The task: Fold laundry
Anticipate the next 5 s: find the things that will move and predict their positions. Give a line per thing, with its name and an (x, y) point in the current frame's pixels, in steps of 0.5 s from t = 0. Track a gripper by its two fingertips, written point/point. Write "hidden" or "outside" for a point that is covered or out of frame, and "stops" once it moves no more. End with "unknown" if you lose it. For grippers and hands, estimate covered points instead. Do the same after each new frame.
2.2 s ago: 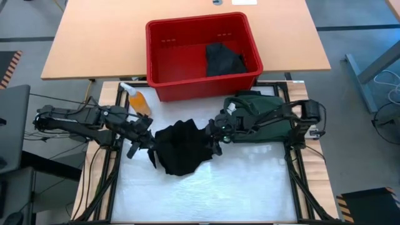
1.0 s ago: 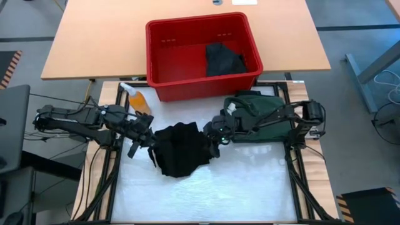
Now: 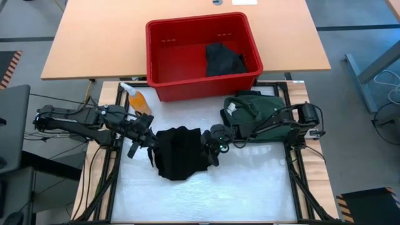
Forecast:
black t-shirt: (179, 153) (184, 151) (195, 164) (194, 146) (181, 101) (180, 113) (186, 157) (184, 159) stops
left gripper: (160, 146)/(161, 144) (144, 139)/(145, 136) (132, 150)/(134, 148) (123, 118)/(125, 116) (118, 74)/(118, 71) (126, 119)/(128, 116) (161, 182)/(164, 180) (153, 187)/(158, 182) (159, 183)/(165, 177) (185, 166)/(189, 159) (201, 157)/(205, 150)
right gripper: (201, 148)/(200, 144) (212, 140)/(211, 137) (242, 147)/(240, 144) (248, 107)/(247, 104) (237, 52)/(236, 49) (244, 97)/(243, 94) (236, 171)/(234, 169) (228, 167)/(222, 164) (222, 163)/(214, 160) (220, 159)/(213, 157) (217, 157)/(212, 155)

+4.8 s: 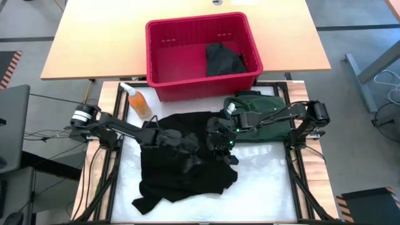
black t-shirt: (182, 159) (182, 159) (182, 159) (180, 159) (176, 159) (173, 160) (172, 161) (170, 163) (172, 171) (174, 170) (175, 169)
left gripper: (200, 156)/(204, 149) (202, 157)/(206, 151) (202, 157)/(205, 153) (194, 161)/(196, 158) (166, 184)/(169, 181) (146, 200)/(148, 198) (136, 203)/(138, 200) (125, 205)/(126, 202) stops
right gripper: (219, 157)/(212, 155) (215, 156)/(211, 154) (213, 154)/(210, 153) (212, 149)/(209, 148) (212, 133)/(209, 132) (211, 123)/(208, 122) (218, 126)/(215, 125) (226, 129)/(223, 128) (230, 143)/(223, 140) (231, 143)/(223, 140) (232, 141)/(226, 138)

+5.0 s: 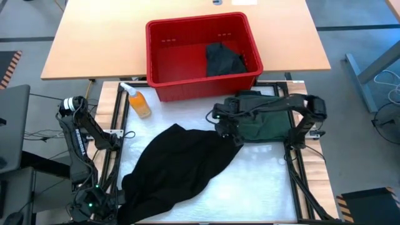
black t-shirt: (175, 169) (175, 169) (175, 169) (179, 166) (169, 146) (174, 104) (191, 143) (181, 162) stops
left gripper: (124, 205)/(124, 202) (124, 205)/(124, 202) (124, 205)/(124, 202) (134, 187)/(135, 184) (112, 136)/(113, 133) (93, 99)/(93, 96) (123, 168)/(123, 165) (121, 187)/(122, 184) (112, 189)/(113, 186) (113, 188)/(114, 185) (115, 186)/(115, 183)
right gripper: (232, 141)/(226, 138) (234, 141)/(231, 139) (234, 141)/(231, 139) (241, 141)/(239, 139) (258, 86)/(258, 84) (263, 62)/(262, 59) (265, 142)/(263, 139) (242, 130)/(241, 127) (241, 129)/(238, 126) (248, 137)/(243, 132) (253, 153)/(249, 146)

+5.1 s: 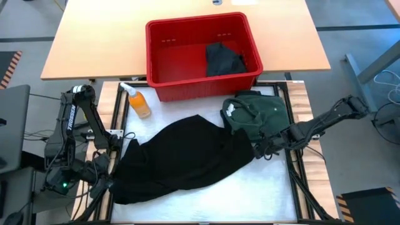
black t-shirt: (181, 160) (181, 160) (181, 160) (196, 142) (209, 122) (209, 112) (207, 97) (206, 86) (204, 84) (201, 81) (197, 86)
left gripper: (115, 186)/(116, 182) (115, 185)/(116, 182) (116, 182)/(117, 179) (107, 152)/(107, 149) (103, 127)/(103, 124) (105, 104)/(105, 101) (99, 74)/(99, 71) (93, 58)/(93, 55) (90, 53)/(90, 50) (86, 48)/(86, 45) (84, 49)/(84, 46)
right gripper: (254, 156)/(250, 149) (251, 157)/(248, 151) (251, 157)/(249, 154) (282, 110)/(282, 107) (313, 71)/(314, 68) (320, 61)/(321, 58) (321, 45)/(322, 42) (324, 30)/(325, 27) (323, 24)/(324, 21) (322, 17)/(323, 14) (319, 21)/(320, 18)

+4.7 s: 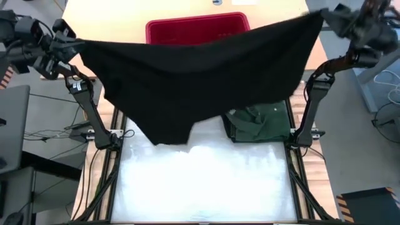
black t-shirt: (200, 80) (195, 90) (190, 100) (187, 112) (189, 129) (192, 146) (194, 159) (194, 168) stops
left gripper: (85, 46)/(85, 43) (83, 51)/(83, 48) (81, 57)/(81, 54) (83, 71)/(83, 67) (98, 117)/(98, 114) (112, 163)/(113, 160) (120, 193)/(120, 190) (120, 203)/(121, 200) stops
right gripper: (321, 14)/(323, 11) (317, 26)/(319, 23) (314, 38)/(315, 34) (308, 56)/(309, 53) (296, 102)/(296, 99) (283, 148)/(282, 144) (277, 180)/(276, 176) (273, 188)/(271, 185) (265, 182)/(261, 176) (257, 171)/(254, 165) (253, 161)/(250, 158)

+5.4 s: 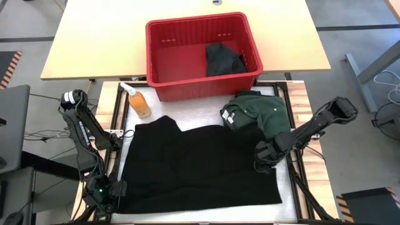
left gripper: (121, 205)/(123, 202) (121, 204)/(123, 201) (119, 206)/(125, 201) (138, 182)/(145, 175) (152, 143)/(155, 136) (154, 128)/(155, 119) (159, 125)/(160, 117) (162, 122)/(163, 116) (164, 120)/(165, 116) (163, 117)/(163, 115) (159, 116)/(160, 114)
right gripper: (258, 161)/(256, 158) (257, 163)/(254, 159) (258, 148)/(255, 142) (249, 133)/(245, 127) (245, 128)/(241, 122) (246, 128)/(242, 121) (247, 128)/(244, 122) (248, 129)/(245, 124) (248, 130)/(246, 126) (251, 128)/(249, 125) (255, 124)/(253, 122)

